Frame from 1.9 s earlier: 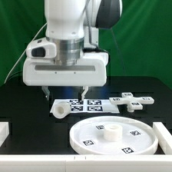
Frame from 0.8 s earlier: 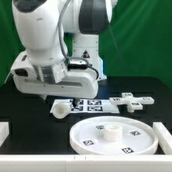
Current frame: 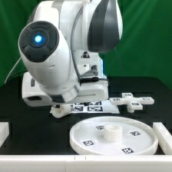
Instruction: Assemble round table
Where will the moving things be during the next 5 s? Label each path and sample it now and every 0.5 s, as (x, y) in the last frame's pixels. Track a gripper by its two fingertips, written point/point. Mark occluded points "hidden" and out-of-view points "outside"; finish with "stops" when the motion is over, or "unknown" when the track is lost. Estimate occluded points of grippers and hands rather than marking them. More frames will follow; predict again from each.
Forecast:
white cylindrical table leg: (63, 108) (63, 108) (63, 108) (63, 108) (63, 108) (64, 107) (65, 106) (66, 103) (69, 98) (77, 95) (88, 94)
gripper: (60, 107)/(84, 104) (58, 106)/(82, 104) (59, 107)/(82, 105) (49, 101)/(72, 99) (42, 104)/(65, 103) (51, 109)/(73, 110) (56, 111)/(70, 111) (60, 100)/(75, 98) (57, 103)/(73, 102) (64, 95)/(81, 94) (81, 90)/(99, 89)

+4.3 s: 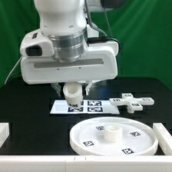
white cylindrical table leg: (73, 95) (84, 95) (94, 94) (110, 94) (112, 95) (113, 99) (114, 104) (114, 107) (114, 110) (114, 113) (114, 113)
gripper: (64, 95)/(82, 94) (63, 96)/(81, 96) (84, 90)/(103, 90) (99, 89)/(118, 89) (100, 91)/(119, 90) (107, 94)/(125, 93) (106, 97)/(124, 96) (106, 103)/(124, 102) (106, 106)/(124, 106) (101, 106)/(129, 105) (100, 105)/(130, 104)

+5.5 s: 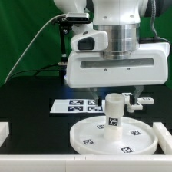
white cylindrical table leg: (114, 113) (114, 113) (114, 113) (114, 115) stops
white round tabletop: (114, 137) (114, 137) (114, 137) (114, 139) (115, 141) stops
gripper: (101, 105)/(130, 104) (106, 104)/(125, 105) (107, 101)/(121, 105) (108, 101)/(117, 105) (104, 103)/(127, 108) (100, 105)/(130, 106) (102, 108)/(125, 107) (105, 107)/(123, 109) (109, 105)/(117, 110) (113, 104)/(120, 111) (102, 108)/(126, 111)

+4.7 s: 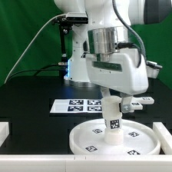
white cylindrical table leg: (112, 116) (113, 116) (114, 116) (114, 116) (112, 116) (114, 116) stops
gripper: (109, 105)/(123, 111) (101, 108)/(127, 111) (99, 110)/(130, 108) (104, 109)/(123, 109) (103, 108)/(115, 111) (111, 106)/(115, 111) (108, 107)/(124, 113) (104, 109)/(130, 112) (104, 110)/(134, 108) (108, 108)/(127, 107) (107, 108)/(125, 109)

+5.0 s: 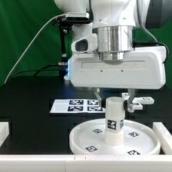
gripper: (107, 108)/(125, 109) (112, 107)/(119, 110) (101, 107)/(123, 111) (100, 110)/(129, 110) (102, 111)/(129, 108) (103, 111)/(125, 108) (105, 110)/(124, 110) (107, 109)/(121, 112) (110, 108)/(119, 112) (103, 110)/(131, 112) (100, 111)/(129, 109)

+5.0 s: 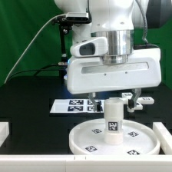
gripper: (100, 111)/(129, 109) (99, 111)/(122, 105) (105, 111)/(122, 107) (105, 110)/(123, 109) (106, 109)/(122, 110) (110, 108)/(120, 111) (105, 108)/(133, 109) (102, 110)/(131, 108) (104, 111)/(127, 106) (106, 113)/(120, 108) (106, 112)/(121, 110)

